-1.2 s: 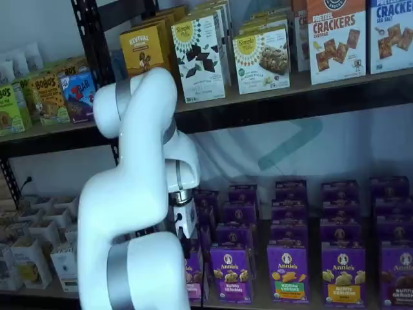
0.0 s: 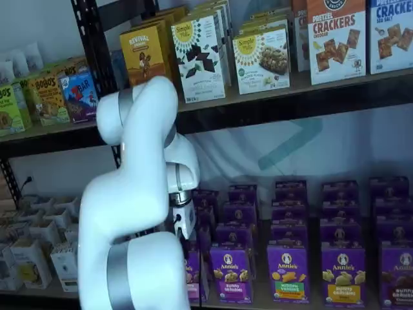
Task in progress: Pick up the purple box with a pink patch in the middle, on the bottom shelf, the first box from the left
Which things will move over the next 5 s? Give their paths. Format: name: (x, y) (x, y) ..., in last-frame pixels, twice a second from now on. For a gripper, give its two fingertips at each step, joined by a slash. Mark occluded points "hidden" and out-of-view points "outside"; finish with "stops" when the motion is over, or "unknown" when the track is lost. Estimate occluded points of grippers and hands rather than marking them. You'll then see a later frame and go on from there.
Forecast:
gripper: (186, 256)/(193, 238) (185, 258)/(192, 241) (186, 264)/(193, 246) (187, 268)/(193, 249) (187, 270)/(193, 251) (187, 269)/(193, 253) (188, 268)/(193, 254) (188, 268)/(192, 254) (188, 268)/(193, 256) (189, 266)/(192, 258) (189, 265)/(191, 259)

